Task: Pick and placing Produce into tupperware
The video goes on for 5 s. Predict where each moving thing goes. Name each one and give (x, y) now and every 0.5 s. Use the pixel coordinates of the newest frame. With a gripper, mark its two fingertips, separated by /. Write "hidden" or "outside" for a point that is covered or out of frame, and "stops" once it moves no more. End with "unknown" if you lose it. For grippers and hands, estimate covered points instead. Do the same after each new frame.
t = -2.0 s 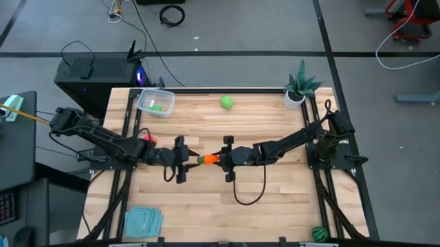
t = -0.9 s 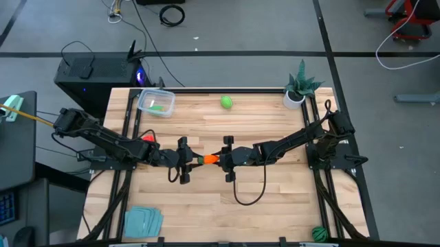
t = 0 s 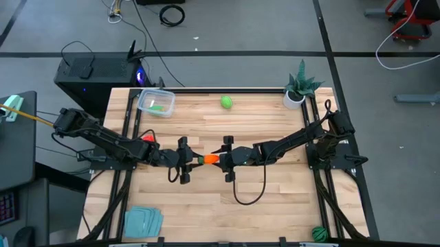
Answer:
orange toy carrot: (208, 159) (208, 159) (206, 143) (184, 120) (162, 98) (166, 101) (167, 105) (169, 110) stops
robot's left gripper: (203, 157)/(203, 164) (203, 157)/(203, 164) (199, 141)/(201, 147) (172, 105)/(176, 109) (158, 102)/(163, 105) (162, 105)/(167, 108) (162, 107)/(168, 111) (162, 104)/(168, 108) (166, 111)/(171, 115) (183, 128)/(185, 135) (186, 136)/(188, 143)
robot's right gripper: (212, 163)/(212, 153) (219, 160)/(219, 149) (230, 159)/(230, 148) (231, 160)/(231, 148) (230, 160)/(231, 148) (230, 160)/(231, 148) (230, 160)/(231, 148) (230, 160)/(231, 148) (233, 160)/(234, 149) (252, 158)/(256, 150) (278, 142)/(287, 138)

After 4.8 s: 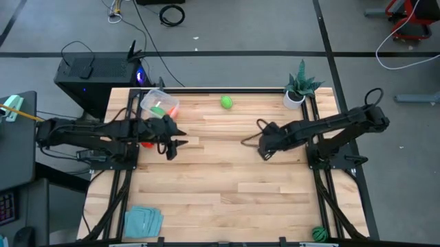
toy peach: hidden (290, 144) (290, 144) (290, 144) (290, 144) (290, 144) (289, 143) (286, 142) (267, 133) (246, 126) (233, 126)
robot's right gripper: (267, 146)/(275, 141) (279, 142)/(286, 136) (280, 146)/(286, 139) (286, 147)/(295, 139) (286, 149)/(295, 142) (283, 150)/(292, 143) (282, 148)/(290, 143) (280, 148)/(288, 143) (266, 141)/(274, 135) (238, 130)/(244, 123) (229, 129)/(233, 121)

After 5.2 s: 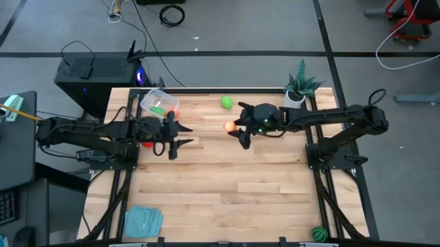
toy peach: (230, 127) (227, 131) stops
robot's left gripper: (193, 131)/(193, 139) (198, 125)/(199, 138) (210, 124)/(211, 137) (211, 130)/(212, 143) (216, 128)/(217, 142) (219, 127)/(220, 141) (220, 128)/(221, 141) (229, 128)/(230, 141) stops
robot's right gripper: (228, 133)/(232, 124) (226, 137)/(229, 127) stops

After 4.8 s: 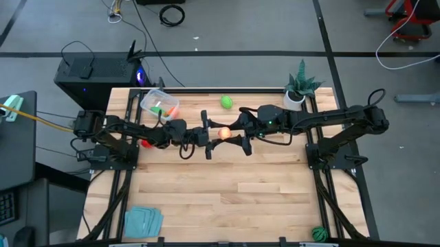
toy peach: (225, 133) (225, 132) (225, 132) (224, 133) (216, 124) (201, 113) hidden hidden hidden hidden hidden
robot's left gripper: (229, 128)/(230, 139) (229, 127)/(230, 138) (229, 127)/(230, 138) (228, 125)/(230, 136) (220, 117)/(222, 128) (193, 105)/(198, 113) (167, 92)/(175, 98) (157, 102)/(165, 106) (161, 104)/(168, 108) (161, 107)/(169, 110) (162, 108)/(171, 112)
robot's right gripper: (224, 139)/(225, 129) (225, 137)/(226, 127) (226, 138)/(227, 126) (234, 135)/(237, 124) (243, 133)/(248, 123) (243, 131)/(249, 121) (244, 125)/(251, 116) stops

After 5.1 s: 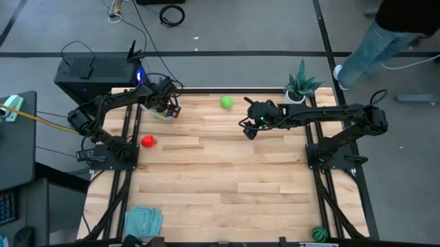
red toy fruit: (148, 141) (148, 141) (148, 141) (148, 141) (148, 141) (148, 141) (153, 140) stops
robot's left gripper: (161, 107)/(171, 112) (161, 103)/(171, 108) (169, 105)/(178, 113) (150, 124)/(161, 131) (144, 133)/(155, 138) (142, 138)/(154, 142) (148, 142)/(159, 144) (152, 140)/(164, 143) (152, 138)/(163, 141) stops
robot's right gripper: (244, 123)/(252, 114) (244, 125)/(251, 115) (253, 138)/(259, 129) (253, 136)/(259, 126) (251, 135)/(257, 125) stops

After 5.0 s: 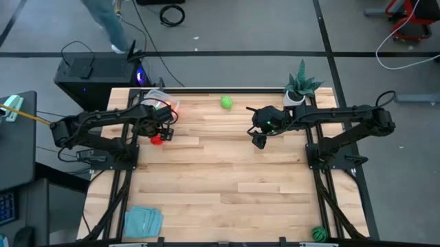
robot's left gripper: (151, 136)/(163, 139) (151, 138)/(162, 140) (151, 137)/(163, 140) (150, 135)/(162, 138) (150, 135)/(160, 138) (150, 135)/(160, 137) (154, 132)/(163, 135) (158, 130)/(161, 131) stops

